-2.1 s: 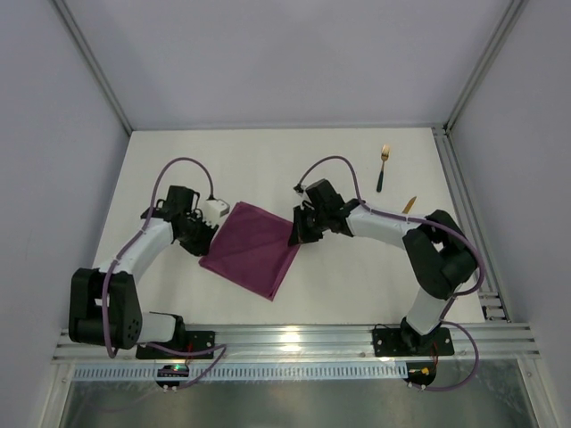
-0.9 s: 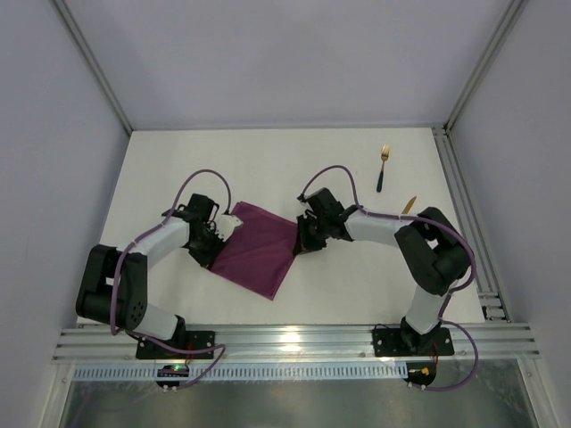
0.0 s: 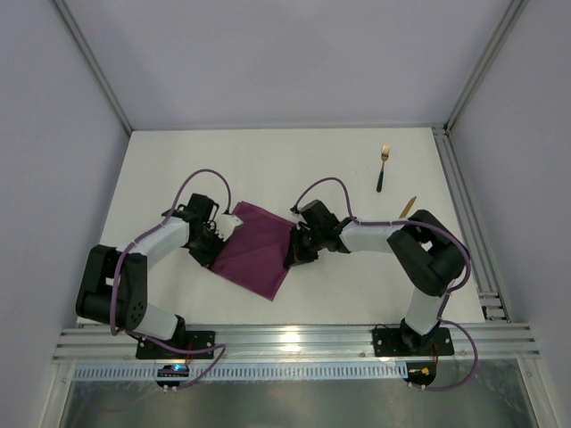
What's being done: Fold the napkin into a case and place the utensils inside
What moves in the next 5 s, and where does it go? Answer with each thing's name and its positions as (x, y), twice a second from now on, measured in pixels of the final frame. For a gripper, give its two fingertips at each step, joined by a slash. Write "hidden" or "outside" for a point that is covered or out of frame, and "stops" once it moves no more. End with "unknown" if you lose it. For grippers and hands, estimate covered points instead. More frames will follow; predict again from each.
purple cloth napkin: (255, 249) (255, 249) (255, 249) (256, 248) (259, 236) (261, 229) stops
robot's left gripper: (209, 263)/(212, 265) (209, 252)/(215, 258) (210, 252)/(217, 260) (203, 260)/(209, 267) (204, 231)/(209, 237) (215, 212)/(222, 222) (232, 258)/(237, 274) (236, 260)/(240, 274) (238, 262)/(238, 262) (238, 257)/(238, 257) (239, 254)/(239, 254)
robot's right gripper: (285, 266)/(285, 266) (294, 250)/(296, 250) (308, 233)/(322, 235) (307, 229)/(319, 230) (308, 232)/(319, 233) (309, 235)/(321, 236) (309, 235)/(321, 236) (310, 235)/(322, 236) (310, 241)/(322, 243) (285, 244)/(296, 253) (285, 245)/(295, 257)

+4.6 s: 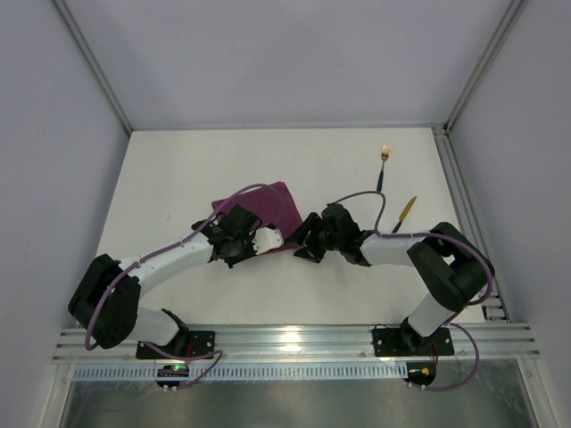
robot's left gripper: (238, 256)/(238, 256) (240, 254)/(240, 254) (240, 255)/(240, 255) (240, 266)/(240, 266) (244, 265)/(246, 279) (265, 252)/(269, 270) (266, 250)/(270, 266) (252, 253)/(255, 262) (237, 259)/(240, 271) (234, 271)/(234, 271) (239, 268)/(239, 268)
robot's right gripper: (284, 242)/(294, 253) (285, 242)/(293, 255) (289, 240)/(293, 248) (293, 246)/(293, 246) (291, 246)/(291, 246) (290, 248)/(290, 248) (289, 245)/(289, 245) (289, 245)/(289, 245) (289, 246)/(289, 246) (289, 247)/(289, 247) (290, 237)/(290, 237)

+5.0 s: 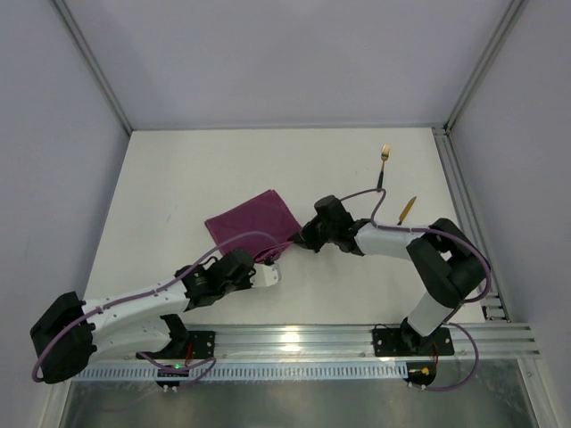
purple cloth napkin: (254, 229) (266, 229) (306, 230) (352, 231) (360, 230) (316, 217) (289, 217) (278, 218) (268, 220) (264, 222) (264, 223)
robot's left gripper: (238, 269)/(238, 269) (248, 254)/(248, 254) (277, 239)/(277, 239) (330, 240)/(330, 240) (331, 236)/(331, 236) (277, 223)/(277, 223) (246, 230)/(246, 230) (231, 233)/(232, 233) (225, 238)/(225, 238) (215, 250)/(221, 250) (212, 207)/(219, 209)
robot's right gripper: (290, 240)/(290, 240) (295, 223)/(295, 223) (329, 191)/(329, 191) (386, 195)/(386, 195) (369, 188)/(369, 188) (306, 177)/(306, 177) (265, 180)/(268, 181) (258, 180)/(270, 183) (291, 233)/(305, 234) (305, 226)/(317, 228) (313, 216)/(321, 218)

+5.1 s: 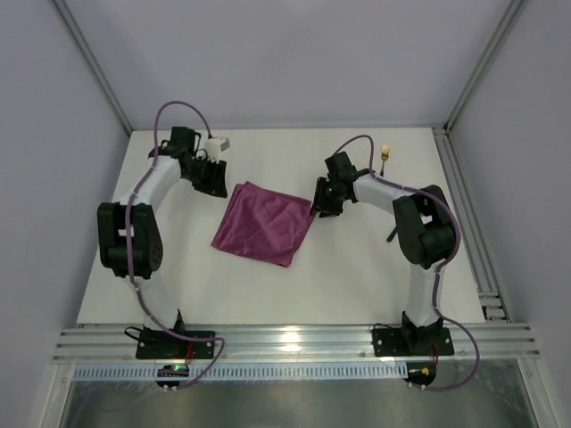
robot's left gripper: (222, 194)/(228, 196) (245, 185)/(252, 188) (248, 185)/(251, 187) (247, 190)/(247, 190) (238, 189)/(240, 190) (234, 194)/(234, 194) (222, 202)/(223, 202) (216, 204)/(216, 204) (204, 205)/(210, 206) (211, 209)/(215, 209) (215, 207)/(216, 207)
robot's right gripper: (311, 215)/(319, 217) (312, 216)/(314, 217) (312, 215)/(314, 215) (310, 210)/(310, 210) (306, 200)/(308, 201) (311, 223)/(322, 224) (301, 243)/(311, 244) (302, 248)/(305, 248) (303, 236)/(310, 237) (303, 247)/(311, 247) (306, 253)/(308, 253)

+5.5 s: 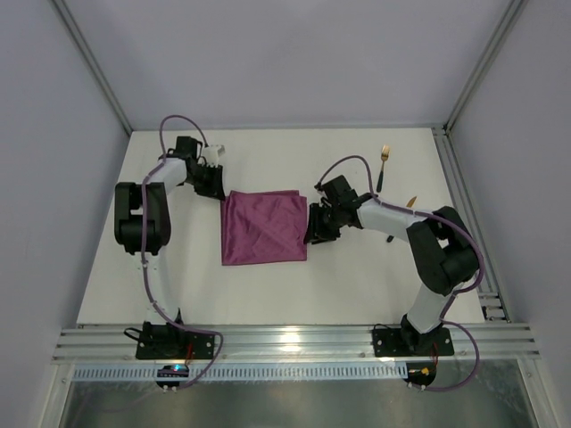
robot's left gripper: (221, 198)/(225, 199) (228, 189)/(235, 191) (233, 190)/(237, 192) (233, 192)/(233, 192) (234, 193)/(234, 193) (223, 195)/(223, 195) (210, 208)/(210, 208) (204, 213)/(209, 215) (193, 202)/(201, 205) (191, 229)/(199, 231) (197, 222)/(203, 224)
robot's right gripper: (305, 241)/(312, 242) (309, 200)/(314, 201) (304, 200)/(308, 202) (302, 201)/(302, 201) (299, 197)/(299, 197) (293, 193)/(293, 193) (289, 194)/(294, 197) (303, 212)/(315, 213) (299, 225)/(312, 225) (295, 235)/(308, 234) (302, 241)/(317, 242)

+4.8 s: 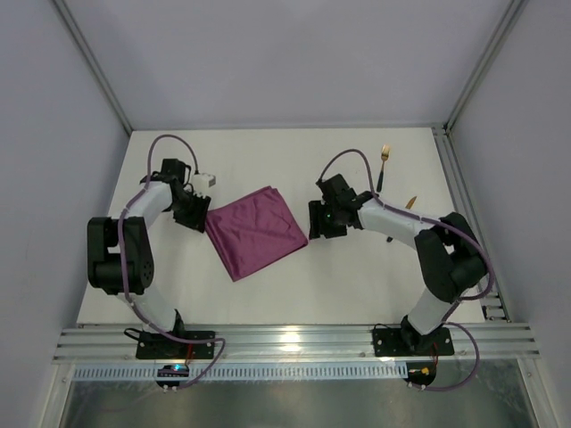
purple cloth napkin: (254, 232) (254, 232) (260, 224) (265, 216) (269, 210) (269, 210) (269, 211) (270, 213) (270, 216) (270, 220) (269, 223)
robot's left gripper: (197, 228)/(204, 231) (195, 222)/(201, 224) (195, 222)/(201, 224) (203, 230)/(207, 233) (219, 215)/(222, 222) (222, 224)/(223, 232) (223, 230)/(223, 230) (226, 235)/(226, 235) (227, 239)/(227, 239) (230, 244)/(230, 244) (231, 258)/(231, 258)
robot's right gripper: (310, 238)/(325, 237) (294, 247)/(306, 250) (302, 234)/(302, 234) (311, 192)/(316, 194) (303, 218)/(310, 219) (277, 228)/(277, 228) (262, 234)/(262, 234) (260, 240)/(260, 240) (264, 247)/(264, 247) (270, 243)/(270, 243) (297, 243)/(311, 245)

